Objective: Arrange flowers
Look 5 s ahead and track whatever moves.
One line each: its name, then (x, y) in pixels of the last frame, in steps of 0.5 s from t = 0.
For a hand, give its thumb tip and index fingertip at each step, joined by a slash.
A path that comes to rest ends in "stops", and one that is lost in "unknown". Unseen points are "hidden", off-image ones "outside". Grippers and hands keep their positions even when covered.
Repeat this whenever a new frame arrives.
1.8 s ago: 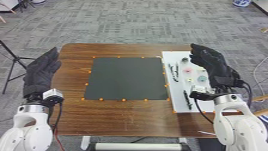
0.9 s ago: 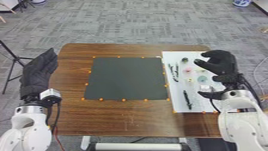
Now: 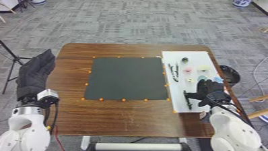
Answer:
dark green leafy stem: (188, 100) (188, 100) (187, 100) (186, 100) (186, 99) (164, 80) hidden hidden hidden hidden hidden
left hand: (22, 66)/(50, 49) (22, 66)/(49, 50) (23, 64)/(48, 49) (27, 56)/(44, 47) (25, 57)/(42, 48) (12, 64)/(30, 54) (8, 71)/(27, 61) (11, 72)/(30, 63) (13, 72)/(31, 63) (13, 71)/(32, 62) (15, 68)/(33, 58)
right hand: (186, 95)/(198, 88) (185, 99)/(193, 90) (184, 102)/(189, 93) (184, 102)/(186, 95) (186, 101)/(188, 95) (163, 83)/(167, 77) (136, 74)/(135, 70) (120, 78)/(119, 73) (109, 85)/(108, 80) (103, 89)/(102, 85) (103, 91)/(99, 87)

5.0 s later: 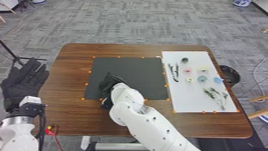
branching green sprig: (216, 98) (216, 98) hidden hidden hidden (216, 98) (216, 98) (216, 98) (216, 98) (216, 98) (201, 94)
left hand: (15, 68)/(33, 58) (14, 67)/(33, 58) (13, 67)/(31, 58) (11, 67)/(29, 58) (10, 67)/(27, 57) (8, 67)/(26, 57) (7, 68)/(25, 58) (8, 70)/(25, 59) stops
right hand: (103, 91)/(99, 87) (101, 93)/(95, 88) (118, 82)/(115, 80) (135, 71)/(135, 73) (167, 68)/(174, 69) (206, 83)/(218, 79) (214, 97)/(225, 92) (216, 99)/(224, 95) (219, 96)/(226, 92) (217, 98)/(223, 98) (202, 97)/(207, 97)

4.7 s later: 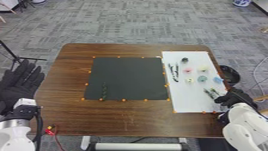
branching green sprig: (216, 98) (192, 91) (168, 85) (144, 78) (126, 83) (120, 87) stops
left hand: (8, 70)/(26, 60) (8, 71)/(26, 60) (8, 71)/(27, 61) (8, 71)/(27, 61) (15, 66)/(33, 57) (18, 68)/(34, 59) (18, 70)/(34, 61) (23, 70)/(37, 61) (25, 70)/(39, 62) (26, 71)/(41, 62) (27, 71)/(42, 63)
right hand: (215, 101)/(221, 103) (193, 94)/(198, 94) (172, 87)/(176, 84) (150, 80)/(153, 74) (129, 83)/(133, 80) (124, 89)/(127, 86) (121, 82)/(127, 76) (128, 88)/(132, 81) (128, 90)/(132, 84) (126, 91)/(130, 86) (125, 92)/(128, 88)

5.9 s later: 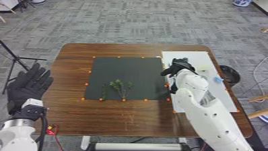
dark forked sprig: (174, 72) (174, 72) (174, 72) (173, 72) (169, 72) (164, 75) (152, 74) (145, 85) (148, 89) stops
left hand: (22, 72)/(37, 64) (21, 72)/(37, 63) (20, 72)/(37, 64) (20, 74)/(38, 66) (21, 73)/(39, 65) (22, 72)/(40, 64) stops
right hand: (161, 74)/(170, 68) (165, 77)/(172, 70) (168, 77)/(173, 70) (170, 76)/(171, 70) (167, 76)/(167, 71) (160, 80)/(162, 75) (146, 78)/(150, 74) (140, 90)/(144, 84) (143, 95)/(145, 87) (142, 96)/(144, 87) (140, 96)/(142, 87)

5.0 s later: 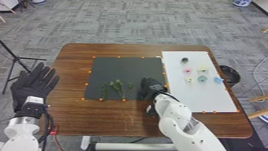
small cream flower: (190, 80) (190, 80) (190, 80) (190, 80) (190, 80) (190, 80) (190, 80) (189, 81) (187, 80) (164, 75) (128, 69)
left hand: (23, 71)/(41, 63) (23, 72)/(41, 63) (23, 71)/(41, 63) (23, 71)/(41, 63) (25, 70)/(42, 62) (26, 69)/(43, 61) (27, 68)/(44, 60) (27, 68)/(44, 61) (26, 68)/(43, 61) (17, 69)/(37, 62) (5, 71)/(27, 63)
right hand: (140, 96)/(142, 87) (141, 95)/(144, 86) (139, 92)/(147, 82) (139, 89)/(148, 78) (156, 87)/(163, 77) (173, 85)/(179, 75) (187, 83)/(191, 75) (188, 84)/(190, 79) (186, 83)/(188, 78) (165, 77)/(165, 72) (130, 71)/(127, 65)

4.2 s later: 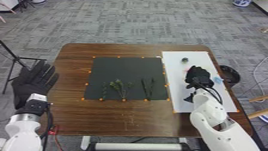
small cream flower: (186, 79) (149, 73) (113, 67) (96, 80) (88, 86) (90, 87) hidden (92, 88) hidden (94, 91) (94, 93)
left hand: (25, 68)/(42, 60) (12, 70)/(33, 62) (0, 72)/(23, 64) (4, 71)/(27, 64) (7, 70)/(29, 62) (9, 65)/(31, 59) (14, 63)/(35, 56) stops
right hand: (186, 81)/(187, 76) (151, 75)/(150, 69) (116, 68)/(113, 62) (98, 80)/(94, 74) (91, 87)/(86, 80) (93, 87)/(86, 79) (94, 88)/(89, 81) (93, 88)/(88, 80) (93, 88)/(88, 79) (93, 88)/(88, 77) (92, 91)/(87, 82)

